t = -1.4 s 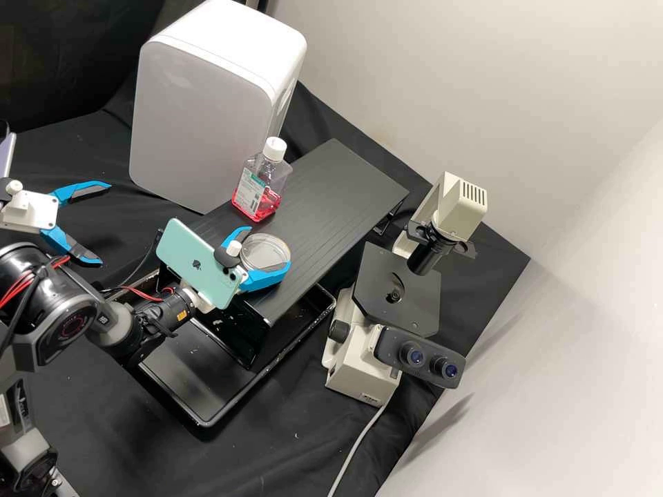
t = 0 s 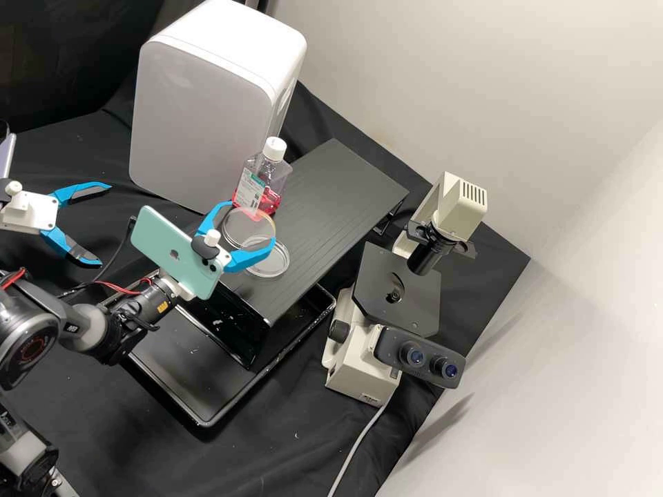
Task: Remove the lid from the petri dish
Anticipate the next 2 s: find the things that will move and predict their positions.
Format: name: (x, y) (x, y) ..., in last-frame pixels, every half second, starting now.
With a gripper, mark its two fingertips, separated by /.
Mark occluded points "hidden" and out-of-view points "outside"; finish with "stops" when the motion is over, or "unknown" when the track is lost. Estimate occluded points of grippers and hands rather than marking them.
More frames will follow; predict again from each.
clear petri dish lid: (248, 229) (234, 223) stops
right gripper: (232, 202)/(275, 239) (216, 197)/(261, 230) (216, 201)/(260, 232) stops

